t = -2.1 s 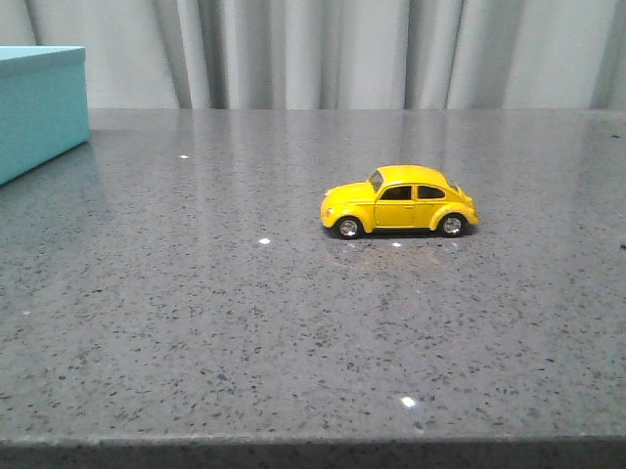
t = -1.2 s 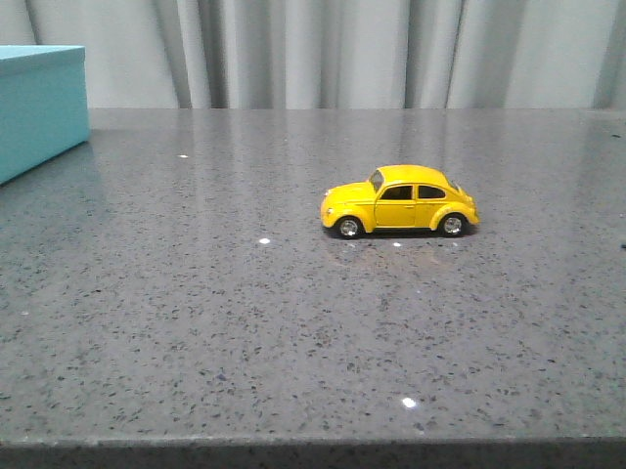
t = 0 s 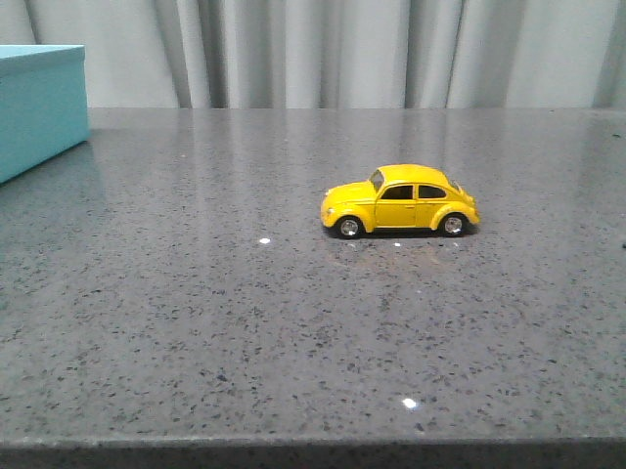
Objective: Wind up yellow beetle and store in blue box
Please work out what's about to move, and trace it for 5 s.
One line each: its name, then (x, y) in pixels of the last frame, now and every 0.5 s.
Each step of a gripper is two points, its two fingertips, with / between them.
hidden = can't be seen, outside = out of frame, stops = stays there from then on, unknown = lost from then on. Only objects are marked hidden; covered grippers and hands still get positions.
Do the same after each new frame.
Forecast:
yellow toy beetle car: (399, 201) (399, 201) (399, 201) (393, 202) (379, 202) (431, 201) (400, 200) (316, 200) (232, 200) (151, 200) (87, 200)
robot's right gripper: outside outside (431, 76)/(497, 85) (360, 130)/(425, 139) (348, 162)/(413, 172) (380, 170)/(446, 172) (452, 174)/(517, 169) outside outside outside outside

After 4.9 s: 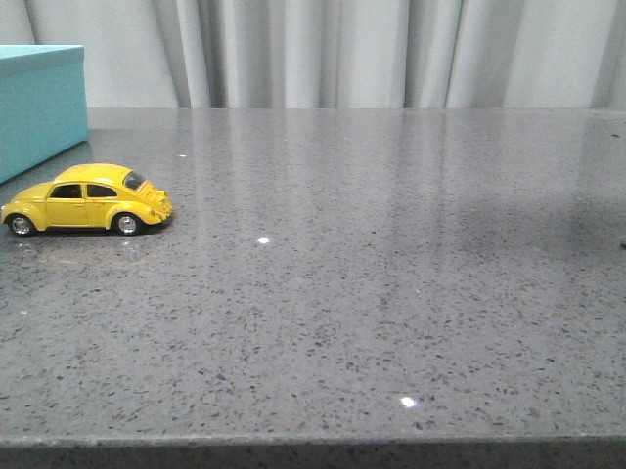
yellow toy beetle car: (87, 200) (87, 200) (89, 200) (91, 119) (93, 38) hidden hidden hidden hidden hidden hidden
robot's left gripper: outside (39, 3)/(29, 32) (104, 110)/(91, 140) (108, 139)/(99, 158) (106, 25)/(112, 39) outside outside outside outside outside outside

